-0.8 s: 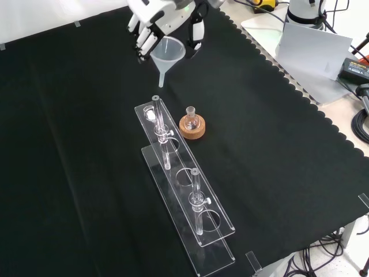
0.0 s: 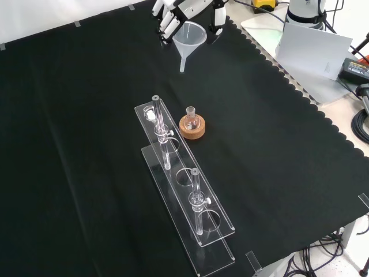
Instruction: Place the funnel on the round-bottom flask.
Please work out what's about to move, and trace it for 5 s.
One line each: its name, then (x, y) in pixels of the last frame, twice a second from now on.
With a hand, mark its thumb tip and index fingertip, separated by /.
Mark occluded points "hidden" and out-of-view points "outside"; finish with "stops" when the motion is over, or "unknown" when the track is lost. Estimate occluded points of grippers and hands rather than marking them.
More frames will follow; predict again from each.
translucent plastic funnel: (189, 41) (206, 50) (210, 69) (203, 75) (196, 81) (192, 86) (192, 89) (192, 91) (192, 95) (191, 96) (190, 97)
white five-fingered robot hand: (211, 39)/(165, 43) (228, 46)/(184, 53) (229, 66)/(189, 76) (222, 72)/(182, 81) (215, 77)/(176, 86) (210, 82)/(172, 91) (210, 85)/(172, 94) (210, 87)/(172, 96) (210, 90)/(172, 100) (209, 92)/(172, 102) (209, 93)/(171, 103)

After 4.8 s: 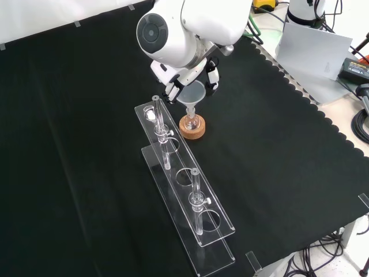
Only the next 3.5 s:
white five-fingered robot hand: (209, 93)/(171, 103) (209, 93)/(171, 104) (209, 94)/(170, 106) (210, 92)/(169, 104) (212, 89)/(166, 101) (213, 85)/(164, 96) (210, 73)/(160, 80) (207, 61)/(158, 65)

